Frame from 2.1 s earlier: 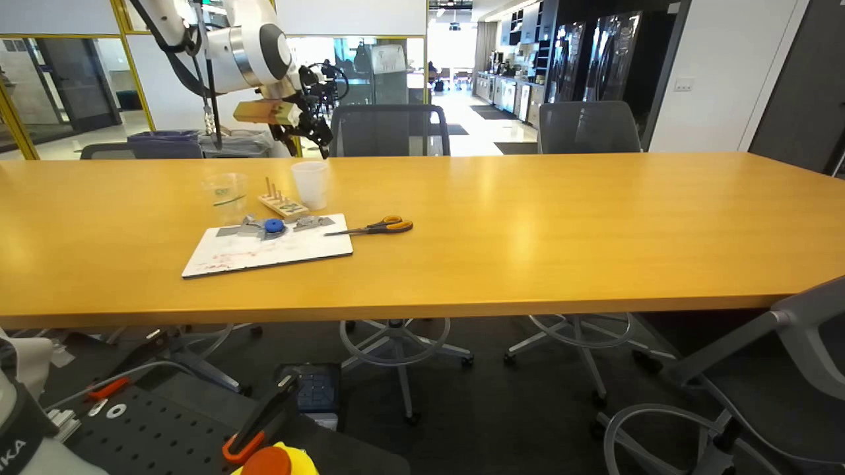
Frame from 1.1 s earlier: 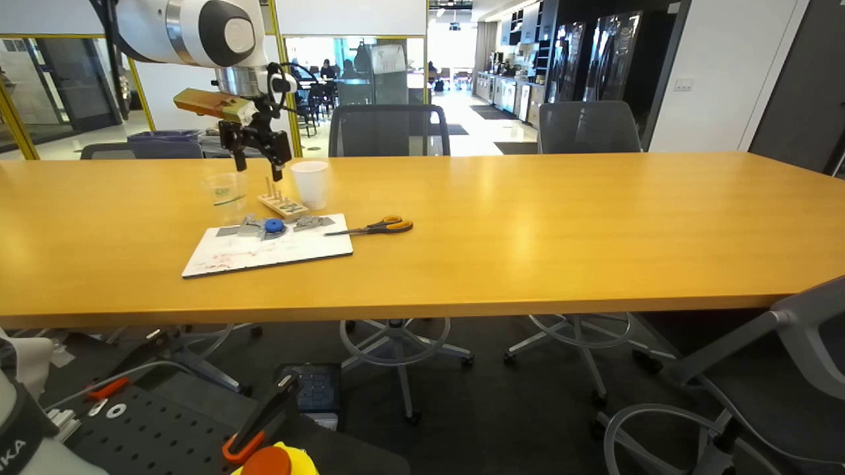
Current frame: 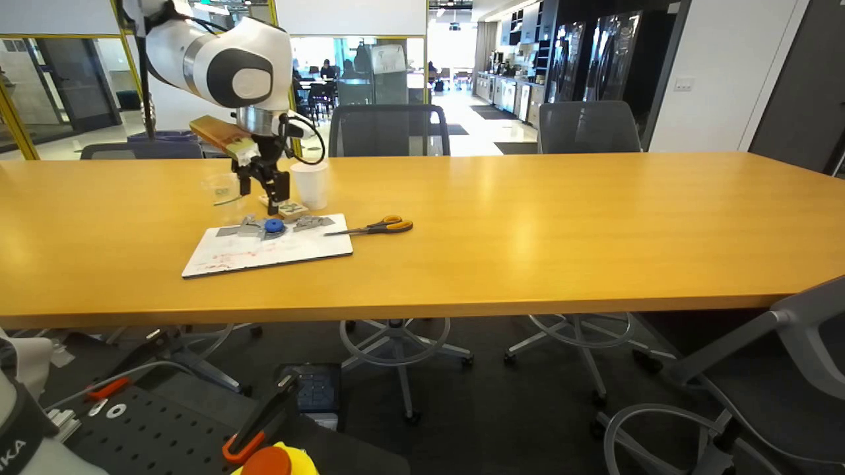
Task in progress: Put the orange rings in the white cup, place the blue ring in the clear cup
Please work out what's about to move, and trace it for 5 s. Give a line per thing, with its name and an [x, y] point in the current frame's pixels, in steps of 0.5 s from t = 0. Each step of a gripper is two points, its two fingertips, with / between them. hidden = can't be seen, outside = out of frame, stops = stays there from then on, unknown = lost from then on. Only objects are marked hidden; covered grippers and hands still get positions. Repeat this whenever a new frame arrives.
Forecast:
gripper: [272, 214]/[246, 196] [276, 223]/[252, 205] [275, 226]/[253, 208] [286, 228]/[265, 212] [284, 228]/[265, 212] [276, 230]/[259, 212] [275, 232]/[259, 214] [275, 230]/[260, 211] stops

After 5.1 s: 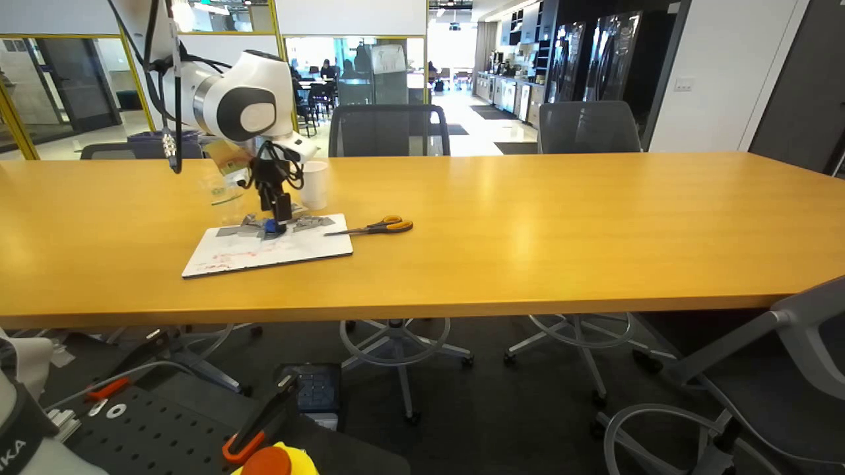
blue ring: [273, 226] [275, 222] [272, 209] [270, 195] [265, 181] [246, 173] [227, 174] [224, 192] [236, 220] stops
gripper: [281, 231]/[266, 211] [281, 228]/[274, 218] [281, 227]/[275, 217] [289, 211]/[282, 203] [274, 186]/[265, 178] [255, 176]/[245, 169] [235, 175]/[225, 168] [232, 177]/[217, 168] [229, 175]/[200, 168] [233, 133]/[190, 133] [237, 86]/[188, 86]

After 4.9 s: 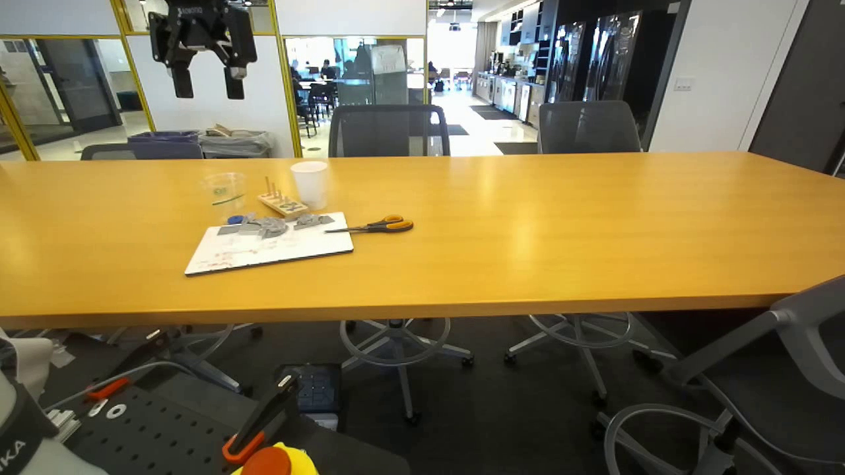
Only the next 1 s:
gripper: [238, 97]/[190, 97] [227, 76]/[173, 75] [224, 92]/[162, 88]

